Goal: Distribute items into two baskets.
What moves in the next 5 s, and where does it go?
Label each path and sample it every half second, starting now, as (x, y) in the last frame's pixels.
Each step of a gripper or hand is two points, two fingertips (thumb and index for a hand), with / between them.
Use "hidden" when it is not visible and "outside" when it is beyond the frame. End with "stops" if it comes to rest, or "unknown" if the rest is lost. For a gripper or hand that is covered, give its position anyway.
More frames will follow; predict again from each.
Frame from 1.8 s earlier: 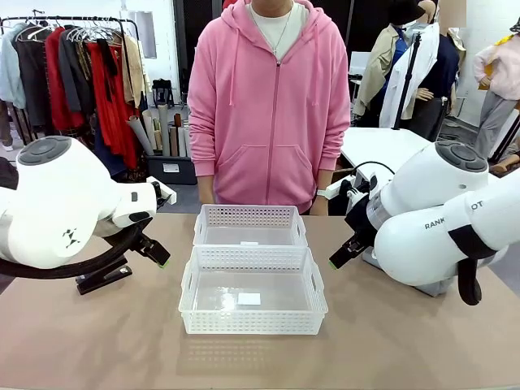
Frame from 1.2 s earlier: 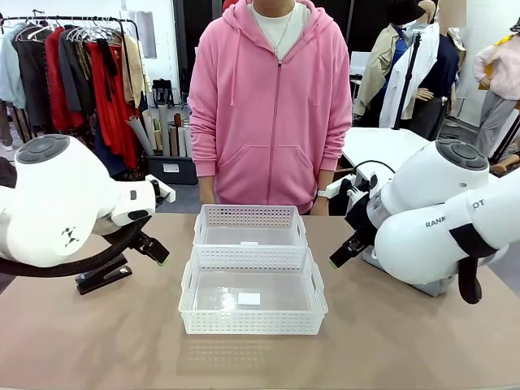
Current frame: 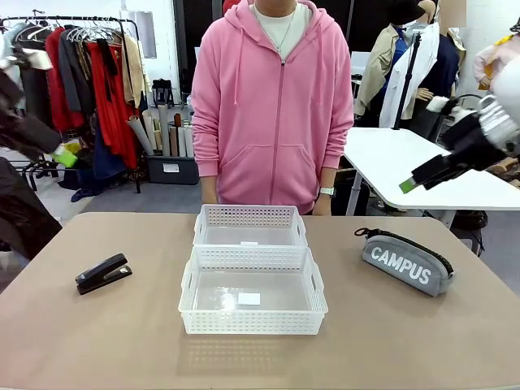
hand on the left: (216, 216)/(211, 227) (219, 214)/(214, 225) (223, 213)/(218, 224) (223, 211)/(218, 223) (212, 212)/(207, 224) (204, 214)/(200, 225) (206, 214)/(202, 226) (207, 215)/(203, 226) (208, 215)/(204, 227) stops
hand on the right: (314, 219)/(318, 230) (326, 204)/(336, 215) (339, 189)/(354, 199) (349, 180)/(370, 192) (347, 192)/(378, 210) (343, 190)/(375, 207) (345, 191)/(377, 208) (346, 192)/(378, 209) stops
robot's left gripper: (68, 163)/(39, 157) outside outside outside outside outside outside stops
robot's right gripper: (424, 188)/(402, 189) (466, 165)/(448, 159) (479, 165)/(463, 156) (481, 166)/(464, 158) (481, 166)/(464, 158) (481, 166)/(464, 158) (481, 166)/(464, 158) (471, 165)/(453, 159) (432, 168)/(416, 171) (426, 198)/(413, 210) (425, 219)/(416, 234)

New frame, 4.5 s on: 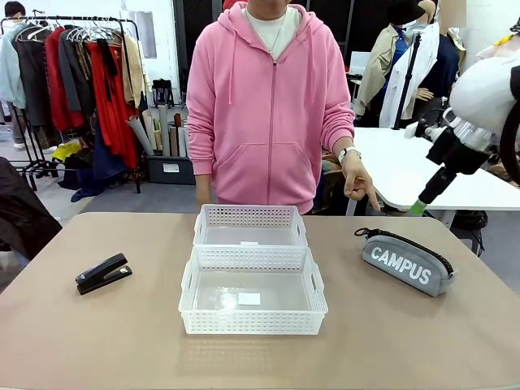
gray CAMPUS pencil case: (407, 262) (407, 262) (407, 262) (407, 262) (407, 263) (406, 264) (404, 265) (404, 264) (409, 231) (412, 194) (416, 182)
hand on the right: (348, 193)/(379, 210) (349, 193)/(380, 210) (349, 193)/(381, 211) (349, 194)/(379, 211) (348, 194)/(377, 211) (338, 195)/(363, 211) (307, 203)/(310, 210) (309, 219)/(313, 230) stops
robot's right gripper: (426, 198)/(413, 210) (425, 219)/(416, 234) (420, 235)/(412, 252) (414, 249)/(407, 267) (411, 258)/(403, 274) (408, 263)/(404, 271) (407, 267)/(406, 268) (406, 265)/(406, 266) (412, 233)/(411, 234) (414, 196)/(414, 198) (423, 171)/(423, 173)

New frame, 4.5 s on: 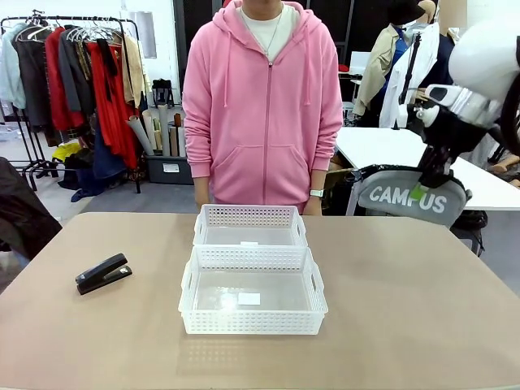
gray CAMPUS pencil case: (412, 194) (416, 182) (419, 171) (419, 171) (419, 171) (419, 172) (418, 172) (407, 188) (395, 203) (371, 216) (344, 228)
hand on the left: (209, 216)/(205, 227) (210, 215)/(206, 227) (211, 214)/(207, 226) (262, 162)/(257, 165) (271, 158)/(262, 163) (269, 167)/(255, 175) (267, 176)/(249, 187) (268, 179)/(250, 190) (270, 181)/(252, 193) (287, 153)/(269, 150) (307, 117)/(290, 95)
robot's right gripper: (414, 196)/(414, 198) (423, 171)/(423, 173) (422, 172)/(422, 174) (422, 172)/(422, 174) (422, 172)/(422, 174) (422, 172)/(422, 174) (421, 174)/(421, 175) (412, 196)/(413, 198) (401, 208)/(401, 210) (373, 218)/(374, 220) (345, 233)/(346, 234)

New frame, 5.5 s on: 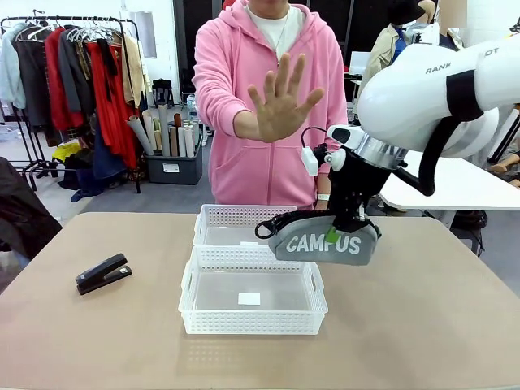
gray CAMPUS pencil case: (323, 238) (398, 233) (428, 239) (428, 239) (428, 239) (428, 239) (428, 239) (428, 239) (421, 236) (389, 223) (352, 212)
hand on the left: (322, 90)/(302, 55) (308, 92)/(289, 60) (305, 92)/(288, 62) (310, 96)/(294, 67) (307, 98)/(292, 69) (289, 108)/(277, 91) (269, 163)/(253, 176) (265, 174)/(248, 196) stops
hand on the right: (314, 223)/(317, 235) (305, 222)/(308, 233) (305, 222)/(309, 233) (310, 222)/(314, 234) (312, 223)/(316, 234) (309, 222)/(313, 234) (305, 221)/(309, 232) stops
robot's right gripper: (329, 240)/(330, 242) (404, 236)/(405, 238) (432, 240)/(433, 242) (432, 241)/(433, 242) (432, 241)/(433, 242) (432, 241)/(433, 242) (432, 241)/(433, 242) (432, 241)/(433, 242) (429, 240)/(430, 242) (394, 225)/(395, 227) (357, 215)/(357, 216)

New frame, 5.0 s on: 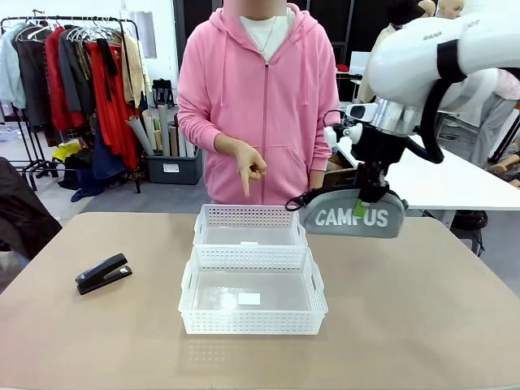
gray CAMPUS pencil case: (352, 212) (319, 205) (294, 204) (272, 205) (262, 209) (258, 218) (255, 228) (252, 233) stops
hand on the left: (264, 173)/(247, 197) (269, 175)/(251, 199) (269, 176)/(250, 199) (267, 177)/(249, 200) (264, 176)/(246, 199) (256, 178)/(242, 196) (238, 188)/(230, 200) (218, 210)/(213, 222) (215, 214)/(210, 226) stops
robot's right gripper: (357, 215)/(357, 216) (326, 207)/(327, 209) (299, 205)/(300, 206) (277, 207)/(277, 208) (268, 210)/(268, 211) (264, 220)/(264, 221) (261, 230)/(261, 231) (258, 235)/(258, 236) (257, 229)/(258, 238) (263, 209)/(266, 226) (276, 204)/(280, 221)

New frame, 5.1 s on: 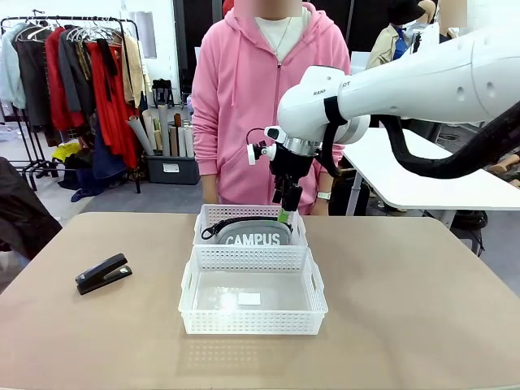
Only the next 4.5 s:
hand on the left: (217, 214)/(212, 226) (217, 214)/(212, 226) (218, 214)/(213, 226) (219, 214)/(214, 226) (219, 214)/(214, 226) (219, 214)/(214, 225) (219, 213)/(214, 224) (222, 198)/(214, 205) (169, 169)/(152, 163) (158, 199)/(131, 215)
hand on the right: (312, 223)/(316, 234) (313, 223)/(317, 234) (313, 223)/(317, 234) (313, 223)/(317, 235) (313, 223)/(318, 235) (314, 223)/(318, 235) (314, 223)/(318, 235) (310, 223)/(314, 235) (305, 223)/(309, 234) (301, 221)/(305, 232)
robot's right gripper: (277, 204)/(281, 221) (276, 206)/(280, 223) (276, 206)/(280, 223) (277, 205)/(280, 223) (326, 183)/(320, 193) (384, 177)/(377, 177) (441, 182)/(433, 177) (464, 181)/(455, 175) stops

